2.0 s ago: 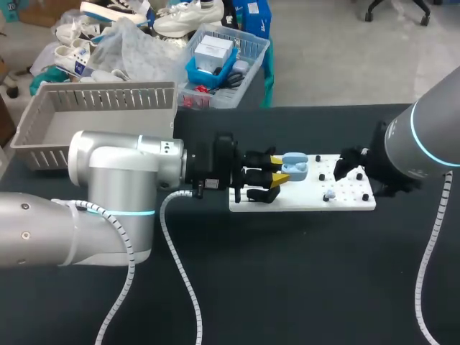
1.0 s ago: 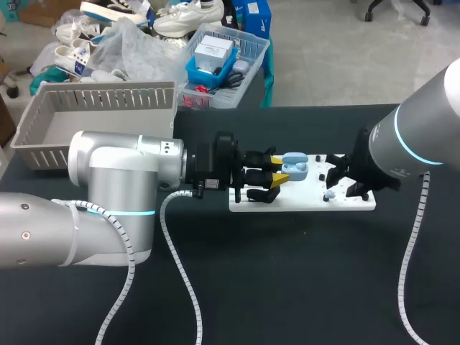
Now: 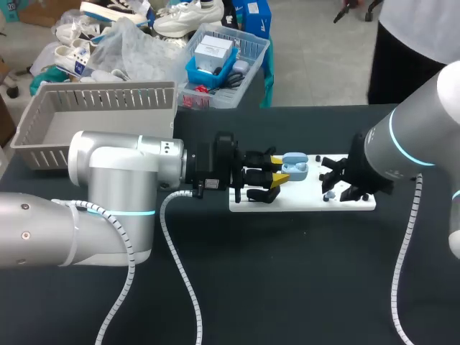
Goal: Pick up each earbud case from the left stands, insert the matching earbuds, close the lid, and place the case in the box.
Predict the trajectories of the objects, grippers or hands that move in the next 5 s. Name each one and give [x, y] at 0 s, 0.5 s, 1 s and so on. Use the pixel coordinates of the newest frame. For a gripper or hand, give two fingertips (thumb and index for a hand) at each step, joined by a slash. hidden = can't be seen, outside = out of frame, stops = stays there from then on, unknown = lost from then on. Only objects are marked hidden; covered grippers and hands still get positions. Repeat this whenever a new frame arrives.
light blue earbud: [330, 195] [330, 195] [330, 195] [330, 195] [330, 195] [337, 186] [341, 171] [333, 157] [314, 155] [307, 153] [304, 153]
human hand on the left: [354, 7]/[347, 7] [303, 13]/[294, 17] [267, 9]/[258, 14] outside [269, 6]/[261, 9] [267, 8]/[260, 12] [267, 10]/[259, 13] outside outside outside [282, 9]/[274, 14]
human hand on the right: outside [439, 43]/[435, 53] [324, 25]/[325, 53] outside outside outside outside outside outside outside outside
robot's right gripper: [327, 191]/[342, 198] [326, 192]/[339, 197] [326, 191]/[338, 197] [327, 192]/[337, 197] [330, 193]/[336, 196] [332, 186]/[337, 189] [344, 169]/[350, 171] [333, 151]/[340, 153] [312, 152]/[319, 153] [304, 150]/[311, 151] [302, 150]/[308, 151]

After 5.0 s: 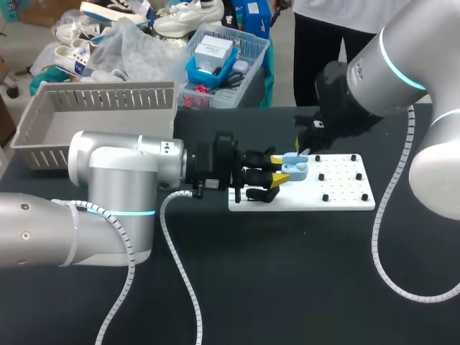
light blue earbud: [304, 153] [299, 157] [295, 161] [293, 163] [290, 165] stops
human hand on the left: [282, 9]/[274, 14] [343, 11]/[328, 17] [380, 12]/[361, 19] outside outside outside outside outside outside outside outside
robot's right gripper: [302, 150]/[308, 151] [296, 154]/[302, 154] [294, 156]/[300, 156] [291, 159]/[297, 159] [290, 160]/[296, 160] [289, 161]/[295, 161] [288, 163]/[295, 163] [287, 163]/[293, 163] [280, 160]/[299, 159] [289, 149]/[321, 150] [298, 139]/[337, 146]

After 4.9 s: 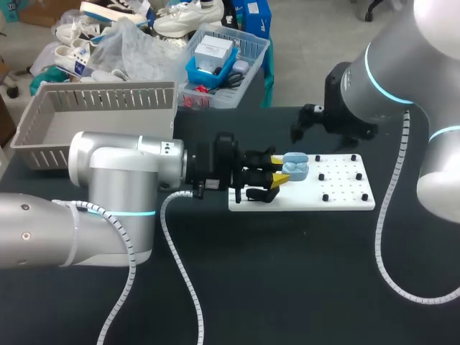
light blue earbud case: [295, 167] [295, 167] [295, 167] [295, 170] [295, 166] [282, 158] [251, 146] [220, 134] [175, 125] [142, 119] [130, 117]
robot's left gripper: [286, 168]/[288, 177] [286, 168]/[288, 177] [286, 168]/[288, 177] [286, 168]/[288, 178] [286, 168]/[288, 177] [282, 152]/[284, 161] [255, 142]/[257, 150] [212, 133]/[216, 141] [163, 123]/[168, 130] [130, 121]/[135, 127] [110, 117]/[116, 122]
robot's right gripper: [297, 140]/[337, 147] [296, 142]/[335, 148] [296, 148]/[335, 154] [298, 153]/[339, 159] [301, 149]/[345, 158] [314, 145]/[355, 161] stops

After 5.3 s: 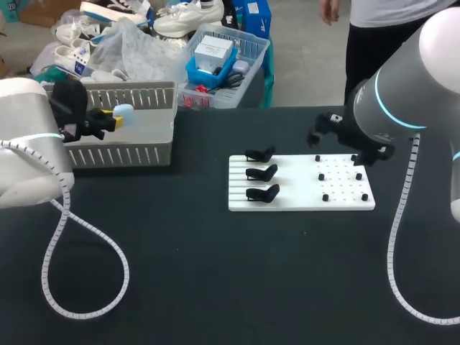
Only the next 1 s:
robot's left gripper: [114, 118]/[120, 122] [140, 104]/[159, 126] [170, 114]/[187, 143]

